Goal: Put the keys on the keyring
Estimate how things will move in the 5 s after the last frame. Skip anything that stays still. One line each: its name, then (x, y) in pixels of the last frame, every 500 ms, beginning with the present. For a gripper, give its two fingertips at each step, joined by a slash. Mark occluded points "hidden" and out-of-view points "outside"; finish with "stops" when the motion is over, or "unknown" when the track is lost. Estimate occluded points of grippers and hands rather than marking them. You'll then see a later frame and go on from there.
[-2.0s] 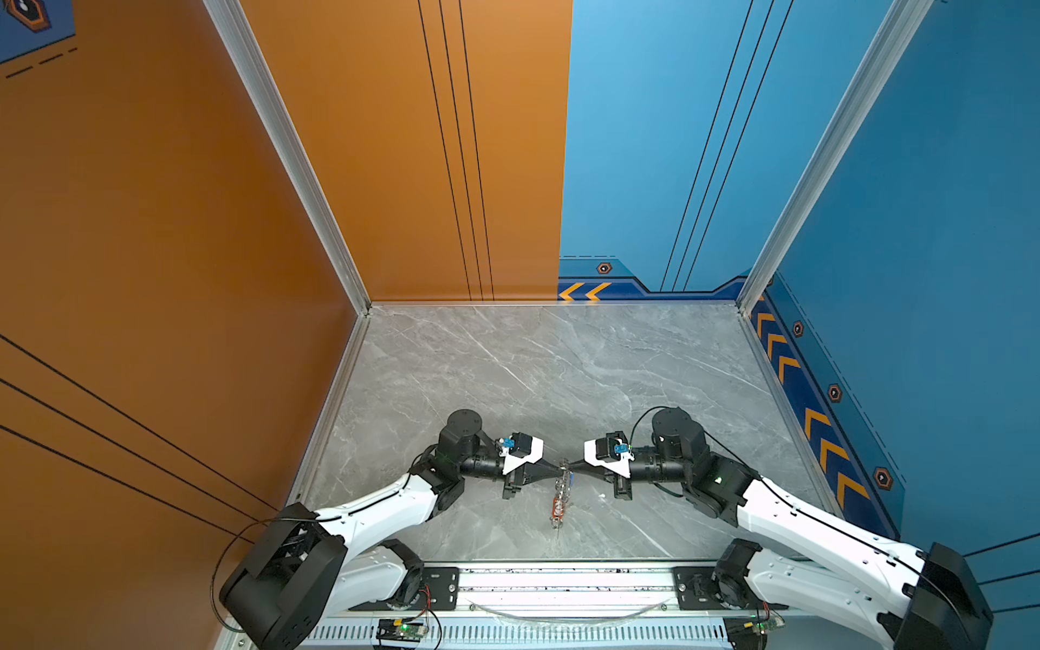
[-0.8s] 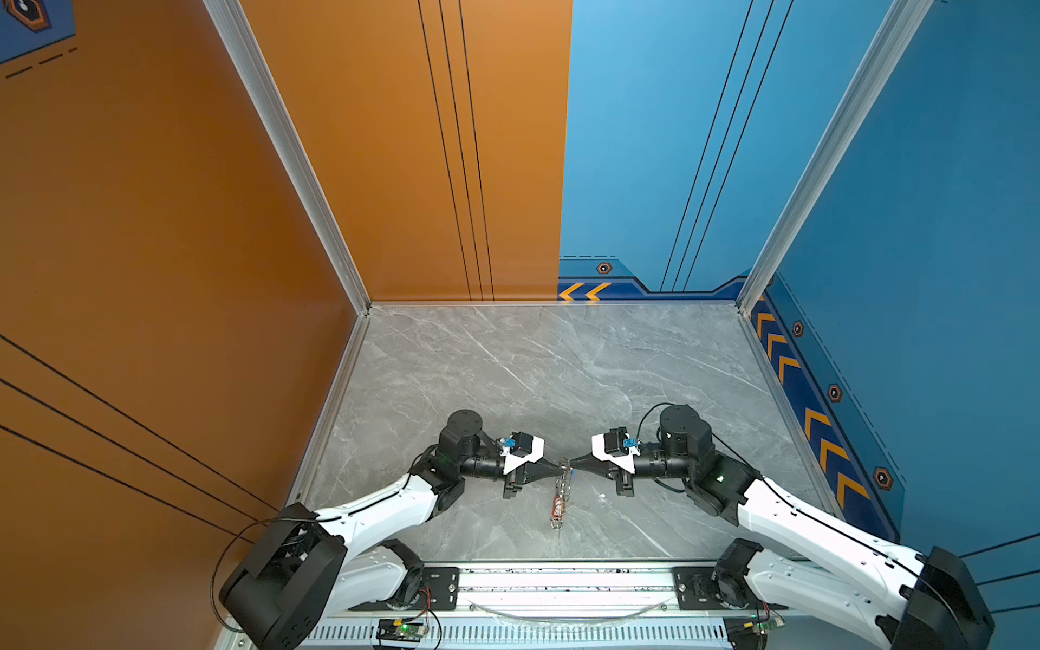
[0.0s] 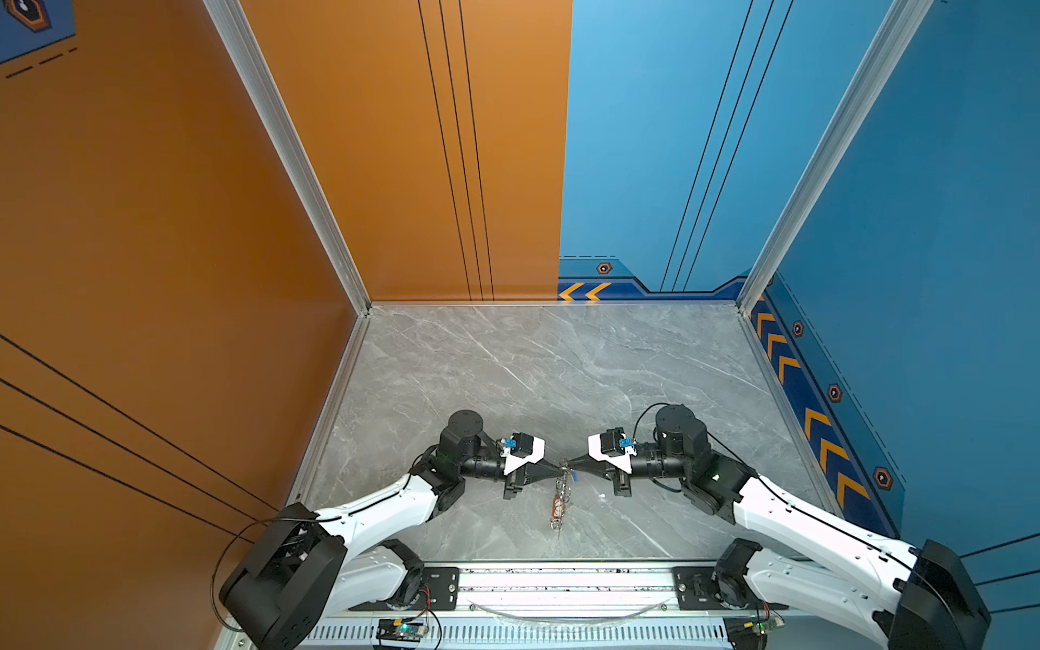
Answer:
robot's right gripper: (569, 466)/(569, 465) (568, 467)/(568, 466) (570, 466)/(570, 466) (568, 468)/(568, 467) (566, 467)/(566, 466) (566, 463)/(566, 463) (562, 463)/(562, 462) (561, 459)/(560, 454) (562, 448)/(562, 439) (568, 466)/(568, 452) (566, 470)/(566, 459)

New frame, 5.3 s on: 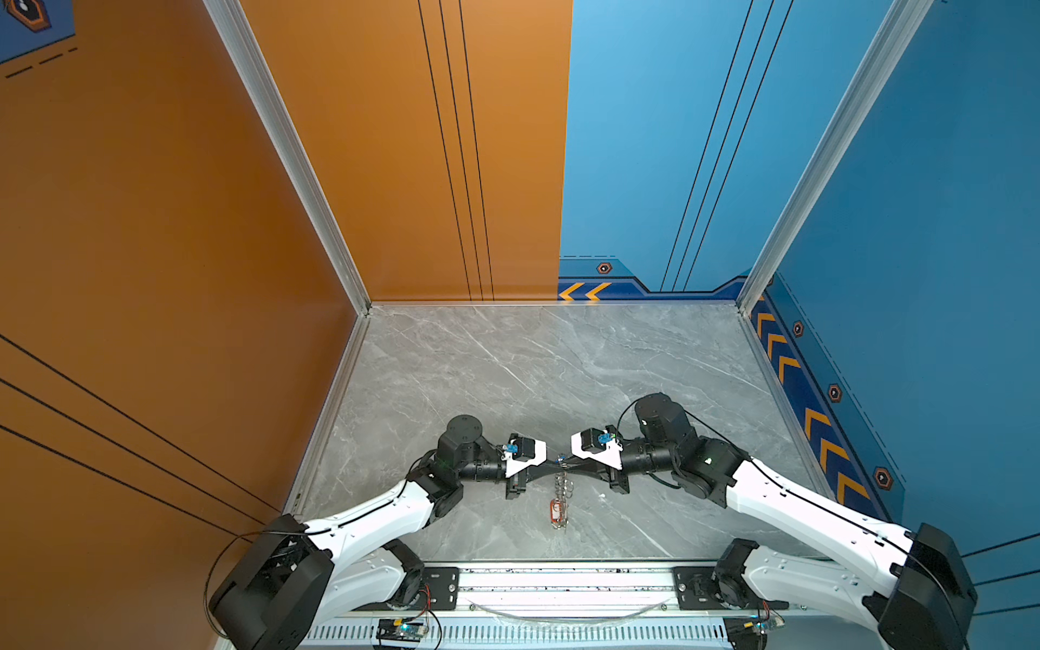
robot's left gripper: (563, 469)/(563, 470) (563, 469)/(563, 470) (563, 466)/(563, 470) (555, 447)/(560, 463) (540, 418)/(550, 423) (551, 430)/(560, 432) (552, 438)/(560, 439) (551, 439)/(557, 440) (554, 440)/(557, 440) (554, 439)/(555, 439) (551, 433)/(551, 433)
robot's right gripper: (567, 470)/(567, 463) (567, 468)/(567, 466) (565, 463)/(565, 463) (571, 450)/(571, 450) (566, 443)/(567, 442) stops

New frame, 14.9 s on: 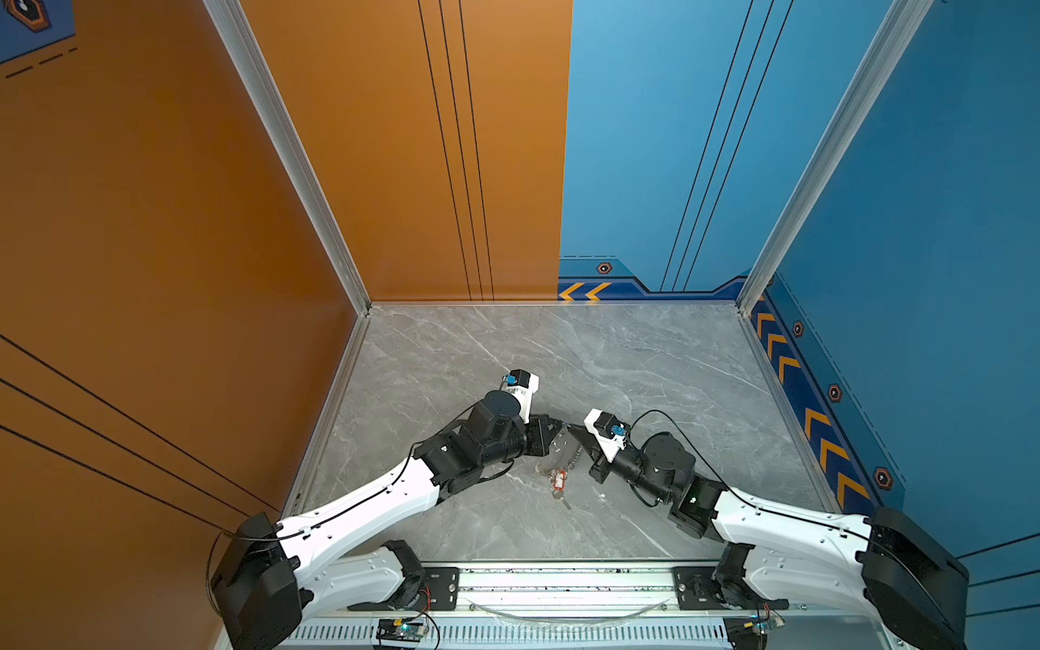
metal keyring holder with red tag: (559, 461) (556, 461) (554, 460) (550, 457) (546, 453) (542, 451) (539, 450) (537, 450) (535, 448) (575, 434) (614, 420)
small blue key: (565, 426) (559, 421) (559, 421) (547, 415) (541, 413) (533, 415) (526, 416) (521, 416) (510, 418) hidden hidden
robot's left gripper: (560, 424)/(560, 424) (558, 423)/(558, 423) (556, 420)/(557, 420) (541, 417)/(542, 417) (534, 409)/(534, 409) (527, 409)/(527, 409) (517, 413)/(517, 413) (516, 413)/(517, 413) (501, 411)/(501, 411) (487, 409)/(499, 405) (442, 417)/(461, 411)
robot's right gripper: (570, 427)/(570, 427) (564, 427)/(565, 426) (563, 428)/(569, 419) (558, 453)/(578, 436) (532, 473)/(553, 454) (528, 463)/(550, 448) (538, 460)/(549, 452) (539, 458)/(549, 451) (542, 458)/(543, 458) (556, 453)/(556, 452) (603, 402)/(604, 402)

